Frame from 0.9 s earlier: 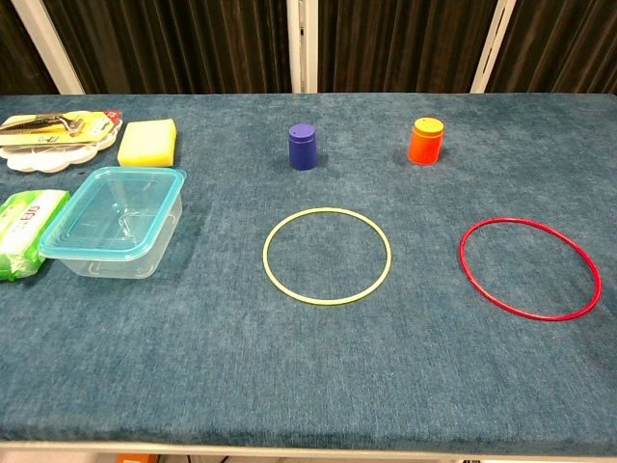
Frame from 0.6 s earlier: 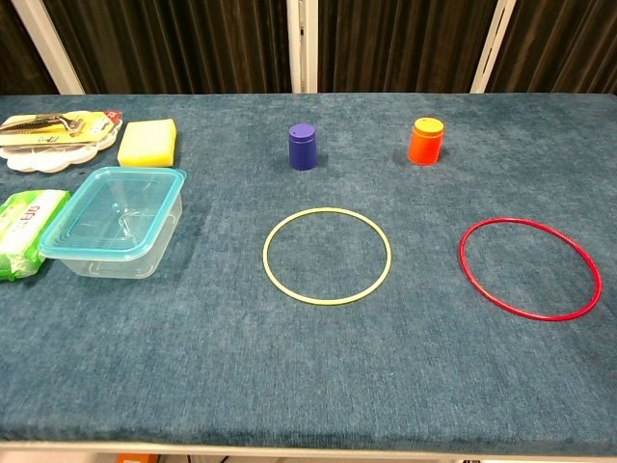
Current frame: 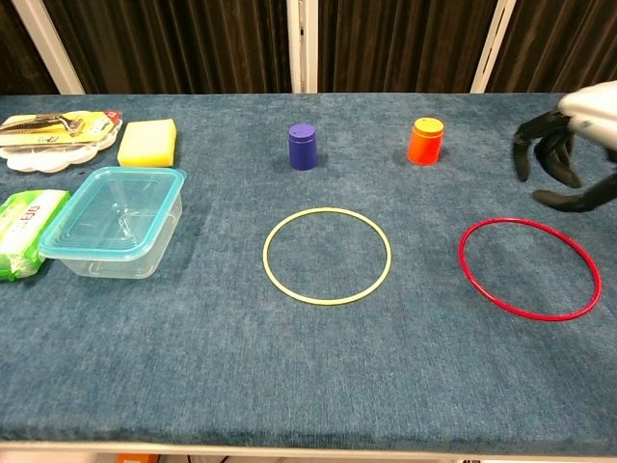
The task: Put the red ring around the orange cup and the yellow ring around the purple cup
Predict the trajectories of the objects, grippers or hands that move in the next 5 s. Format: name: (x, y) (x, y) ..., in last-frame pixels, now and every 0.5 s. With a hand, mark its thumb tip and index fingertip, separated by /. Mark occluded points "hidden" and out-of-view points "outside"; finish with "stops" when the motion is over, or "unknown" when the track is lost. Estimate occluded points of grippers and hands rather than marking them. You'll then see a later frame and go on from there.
red ring: (529, 269) (529, 269) (529, 269) (531, 272) (554, 209) (538, 127) (473, 114) (432, 155) stops
right robot hand: (534, 195)/(523, 178) (496, 231)/(488, 218) (481, 236)/(471, 225) (476, 238)/(468, 231) (503, 166)/(495, 158) (498, 87)/(492, 79) (451, 83)/(439, 77) (410, 116)/(380, 48) (408, 168)/(382, 148) (403, 240)/(383, 229) (395, 275)/(381, 269)

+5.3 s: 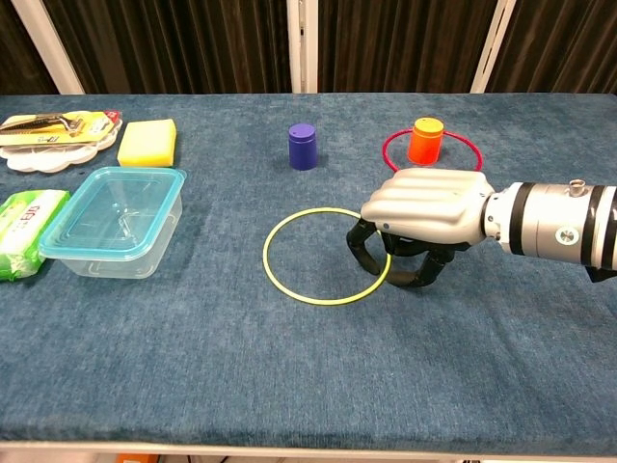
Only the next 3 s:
yellow ring: (327, 256) (336, 208) (352, 139) (333, 124) (300, 141) (300, 179) (303, 182)
right robot hand: (388, 277)/(377, 272) (391, 241)/(383, 239) (401, 191)/(393, 188) (381, 166)/(371, 156) (353, 169)/(337, 149) (425, 147)/(416, 122) (548, 110)/(552, 82)

